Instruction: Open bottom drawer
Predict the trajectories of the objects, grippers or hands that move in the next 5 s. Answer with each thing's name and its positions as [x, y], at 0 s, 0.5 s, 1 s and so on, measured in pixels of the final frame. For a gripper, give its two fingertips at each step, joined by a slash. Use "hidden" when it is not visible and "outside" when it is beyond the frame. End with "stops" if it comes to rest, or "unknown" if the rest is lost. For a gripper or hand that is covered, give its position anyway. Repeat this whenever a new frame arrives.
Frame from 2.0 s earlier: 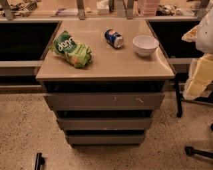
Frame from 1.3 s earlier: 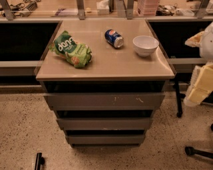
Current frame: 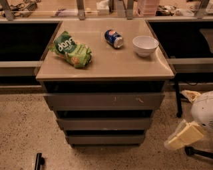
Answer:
white robot gripper with yellow fingers: [182, 92]/[167, 145] [171, 120]/[150, 164] [162, 139]/[140, 169] [157, 150]/[137, 169] [158, 154]/[136, 169] [164, 153]/[139, 169] [162, 154]/[136, 169] [161, 156]/[135, 169] [157, 153]/[133, 167] [152, 148]/[130, 163] [149, 145]/[128, 158]

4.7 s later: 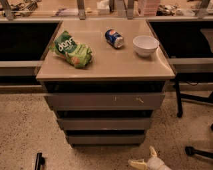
white robot gripper with yellow fingers: [151, 147]/[129, 162] [148, 145]/[128, 155] [140, 144]/[130, 150] [138, 145]/[134, 148] [135, 142]/[133, 143] [132, 136]/[131, 138] [129, 130]/[128, 132] stops

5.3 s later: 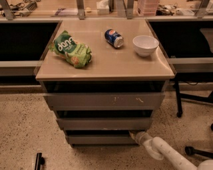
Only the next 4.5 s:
grey drawer: [105, 138] [105, 140] [105, 141] [105, 144] [105, 147] [105, 151] [105, 153] stops
white robot gripper with yellow fingers: [130, 129]/[128, 130] [128, 132]/[126, 133] [125, 134]/[124, 136] [124, 139]/[123, 140] [124, 146]/[123, 148] [125, 154]/[124, 155] [126, 156]/[125, 158] [127, 153]/[126, 155] [128, 150]/[127, 152] [130, 148]/[124, 154]

